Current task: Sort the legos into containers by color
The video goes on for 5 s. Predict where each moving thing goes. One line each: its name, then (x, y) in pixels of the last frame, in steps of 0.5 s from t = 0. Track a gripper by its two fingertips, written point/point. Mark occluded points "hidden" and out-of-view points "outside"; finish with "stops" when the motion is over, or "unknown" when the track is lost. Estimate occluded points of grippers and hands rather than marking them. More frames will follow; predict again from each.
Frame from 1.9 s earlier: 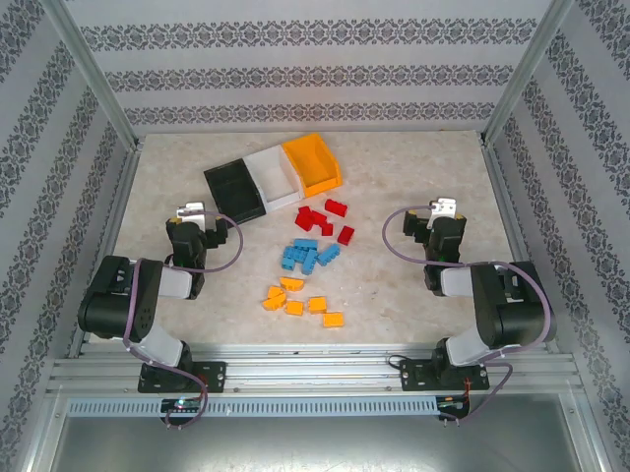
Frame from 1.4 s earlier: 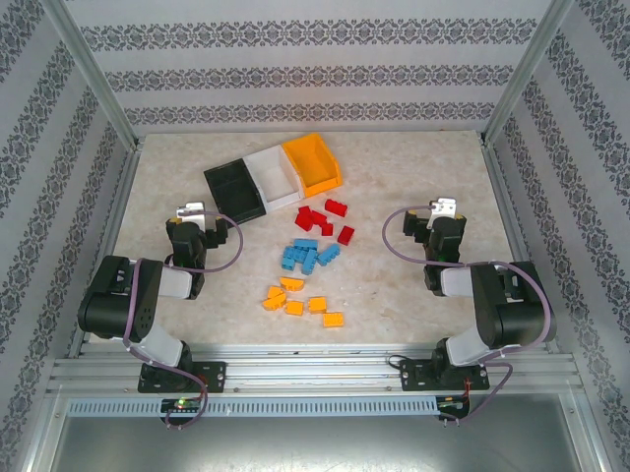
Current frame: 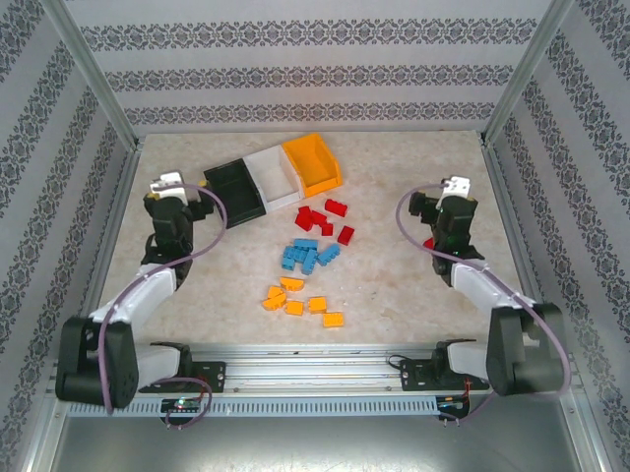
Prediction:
red lego brick: (433, 243) (433, 243) (433, 243) (431, 242) (427, 240) (423, 239) (374, 206) (316, 173) (297, 164) stops
robot's left gripper: (161, 191)/(199, 184) (197, 212)/(230, 204) (211, 236)/(244, 234) stops
robot's right gripper: (422, 191)/(458, 197) (428, 202)/(461, 218) (428, 228)/(451, 242) (424, 235)/(441, 247) (425, 238)/(439, 249) (428, 241)/(436, 247) (366, 186)/(373, 190) (317, 170)/(327, 174) (316, 168)/(332, 175) (324, 163)/(344, 164) (334, 174)/(347, 173)

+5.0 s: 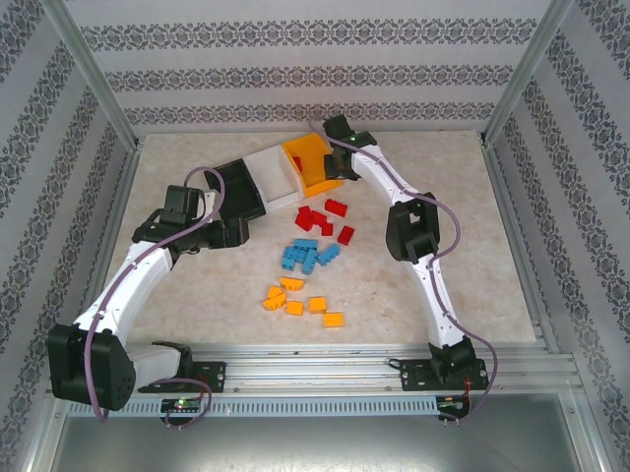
black bin: (234, 192) (244, 192) (253, 192) (261, 192) stops
white bin: (274, 178) (284, 180) (295, 183) (303, 185) stops
orange bin: (313, 165) (324, 170) (336, 174) (345, 178) stops
red lego brick: (297, 164) (309, 168) (320, 172) (330, 175) stops
robot's left gripper: (211, 234)/(244, 232) (212, 234)/(244, 232) (215, 233)/(246, 230) (220, 238)/(250, 234) (219, 252)/(248, 251) (220, 251)/(249, 251) (221, 252)/(251, 253) (232, 257)/(261, 261) (237, 261)/(265, 265) stops
robot's right gripper: (335, 174)/(347, 173) (364, 194)/(379, 195) (368, 212)/(390, 216) (348, 240)/(369, 242) (338, 236)/(359, 238) (340, 237)/(356, 239) (360, 249)/(369, 251) (378, 263)/(387, 265) (381, 259)/(391, 261) (363, 201)/(373, 202) (342, 174)/(351, 176)

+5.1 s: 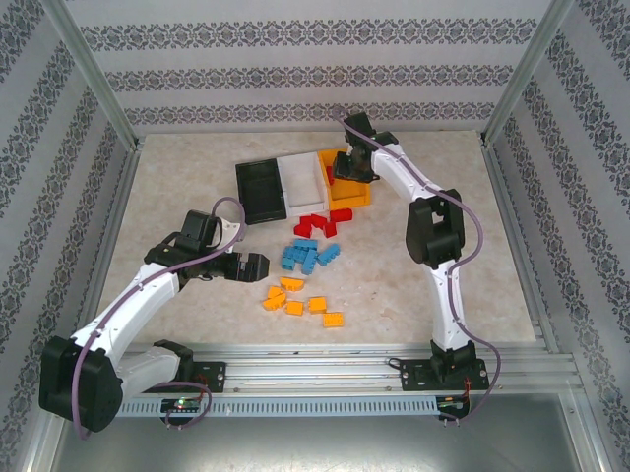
blue lego brick: (329, 254) (329, 254) (329, 254) (329, 254) (331, 257) (341, 259) (315, 203) (311, 184) (312, 194) stops
robot's left gripper: (239, 264)/(267, 268) (240, 265)/(268, 269) (250, 279)/(277, 288) (249, 279)/(277, 289) (249, 279)/(277, 289) (249, 279)/(277, 289) (249, 279)/(277, 288) (249, 279)/(277, 289) (252, 282)/(279, 292) (262, 296)/(284, 307) (266, 305)/(285, 316)
robot's right gripper: (339, 174)/(351, 176) (342, 184)/(361, 187) (343, 262)/(365, 263) (323, 253)/(345, 255) (326, 253)/(342, 255) (337, 255)/(341, 256) (312, 198)/(316, 198) (308, 180)/(315, 180) (312, 186)/(327, 188) (346, 241)/(361, 243) (348, 243)/(364, 246)

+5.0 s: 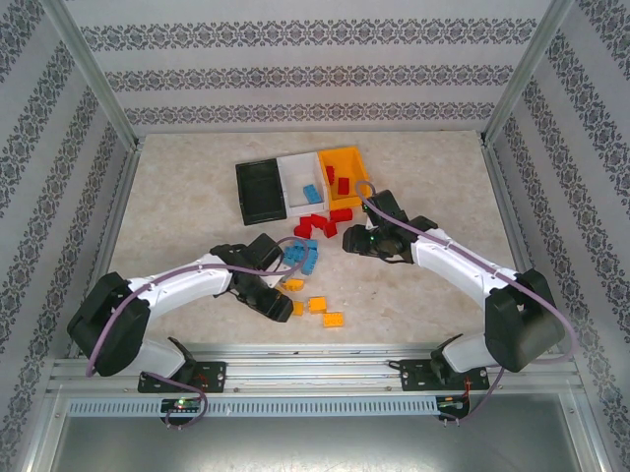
orange lego brick: hidden hidden hidden hidden hidden hidden (262, 191) (268, 199) stops
robot's left gripper: (266, 305)/(285, 316) (266, 308)/(280, 316) (267, 310)/(273, 313) (258, 272)/(264, 274) (238, 247)/(244, 247) (251, 198)/(257, 197) (251, 188)/(264, 187) (231, 193)/(249, 192) (223, 210)/(243, 209) (226, 245)/(246, 243) (230, 263)/(250, 261)
robot's right gripper: (348, 243)/(364, 245) (347, 243)/(363, 246) (341, 262)/(363, 263) (329, 315)/(354, 310) (314, 314)/(338, 308) (327, 308)/(351, 304) (341, 305)/(367, 302) (333, 312)/(356, 305) (329, 308)/(352, 300) (328, 316)/(348, 305) (331, 308)/(339, 304)

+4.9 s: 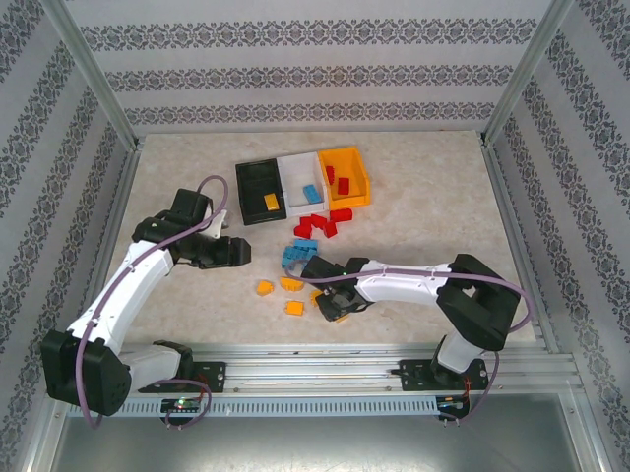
small orange lego brick: (265, 287) (265, 287) (265, 287) (265, 287) (265, 287) hidden hidden (262, 286) hidden hidden (259, 189)
orange lego brick: (338, 313) hidden hidden (258, 198) stops
robot's left gripper: (228, 260)/(248, 258) (237, 270)/(255, 268) (237, 269)/(255, 267) (235, 269)/(254, 267) (244, 281)/(263, 283) (252, 289)/(270, 292) (253, 292)/(272, 295) (259, 287)/(271, 290) (260, 271)/(270, 272) (244, 193)/(254, 193) (254, 189)/(263, 189)
robot's right gripper: (331, 310)/(340, 306) (312, 255)/(321, 252) (261, 184)/(270, 184) (254, 175)/(274, 174) (304, 227)/(325, 225) (320, 256)/(341, 255) (319, 255)/(340, 254) (319, 255)/(339, 254) (322, 260)/(343, 259) (318, 266)/(339, 265) (319, 285)/(339, 283)

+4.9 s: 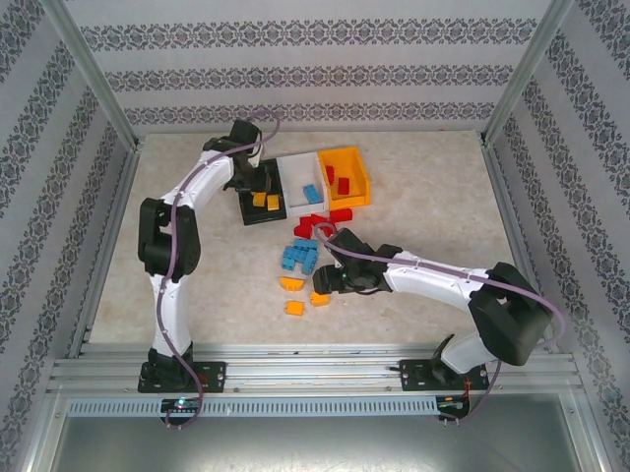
square orange lego brick: (319, 297) (319, 297) (318, 298) hidden hidden hidden hidden (263, 204) (257, 206) stops
robot's left gripper: (253, 188)/(262, 188) (253, 179)/(269, 180) (241, 189)/(265, 188) (226, 216)/(254, 214) (218, 238)/(248, 238) (211, 244)/(241, 242) (209, 239)/(239, 237) (209, 238)/(239, 237) (230, 247)/(259, 249) (266, 275)/(295, 284) (278, 286)/(306, 296)
robot's right gripper: (319, 285)/(340, 283) (317, 292)/(338, 289) (314, 294)/(336, 289) (306, 301)/(328, 295) (313, 291)/(324, 288) (284, 201)/(295, 201) (258, 170)/(267, 170) (254, 174)/(269, 175) (278, 194)/(297, 194) (327, 245)/(347, 245) (338, 255)/(358, 256)

